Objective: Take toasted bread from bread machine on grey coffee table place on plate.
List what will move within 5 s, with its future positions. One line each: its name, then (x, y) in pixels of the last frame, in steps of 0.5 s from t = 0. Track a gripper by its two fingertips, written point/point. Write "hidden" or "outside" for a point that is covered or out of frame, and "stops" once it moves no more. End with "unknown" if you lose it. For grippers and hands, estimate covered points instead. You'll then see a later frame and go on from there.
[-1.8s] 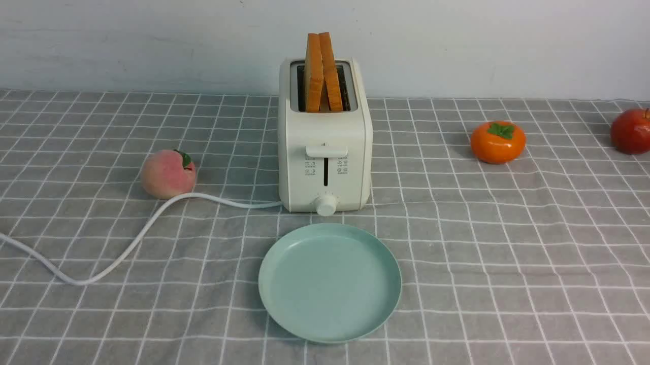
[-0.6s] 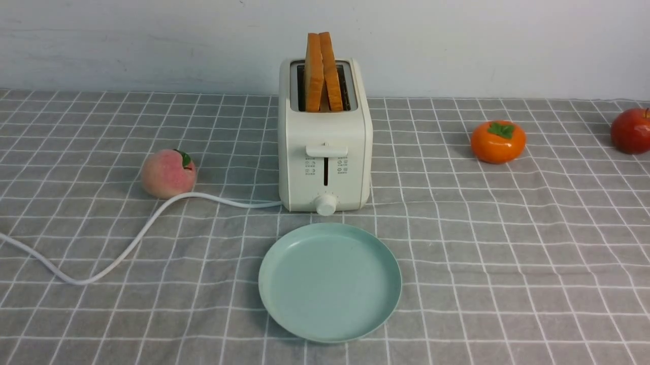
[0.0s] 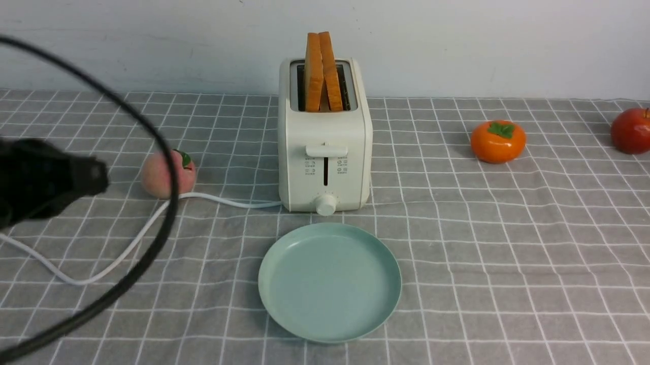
toast slice: (314, 77) (314, 77) (314, 77) (315, 77) (315, 49) (306, 30) (303, 167) (326, 249) (321, 272) (317, 280) (317, 280)
red apple: (634, 131) (634, 131) (634, 131) (634, 131) (634, 131) (634, 131) (623, 133) (599, 143) hidden hidden hidden
robot's left gripper: (108, 172)/(108, 172) (296, 84)/(299, 84) (288, 99)/(330, 108) (295, 87)/(335, 98) (309, 82)/(311, 83) outside (272, 195)/(274, 194) (311, 221)/(313, 219) (284, 250)/(303, 239) (174, 196)/(184, 196) (112, 221)/(112, 221)
robot's right gripper: outside outside outside outside outside outside outside outside outside outside (397, 55)/(411, 54)

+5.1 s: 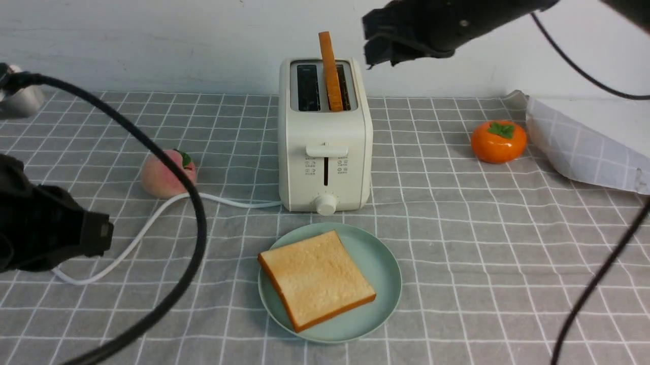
toast slice: (331, 76) (333, 67) (372, 22) (362, 152) (336, 258) (336, 257) (347, 269) stops
robot's left gripper: (106, 235)/(106, 235) (68, 263)/(68, 263) (54, 268)/(54, 268) (54, 261)/(54, 261) (51, 267)/(51, 267) (50, 270)/(50, 270) (50, 258)/(50, 258) (53, 272)/(53, 272) (43, 280)/(43, 280) (35, 286)/(35, 286) outside
robot's right gripper: (365, 56)/(387, 54) (318, 86)/(352, 76) outside (433, 137)/(438, 139) (352, 205)/(356, 208) (380, 225)/(406, 236) (607, 129)/(609, 129) outside outside stops

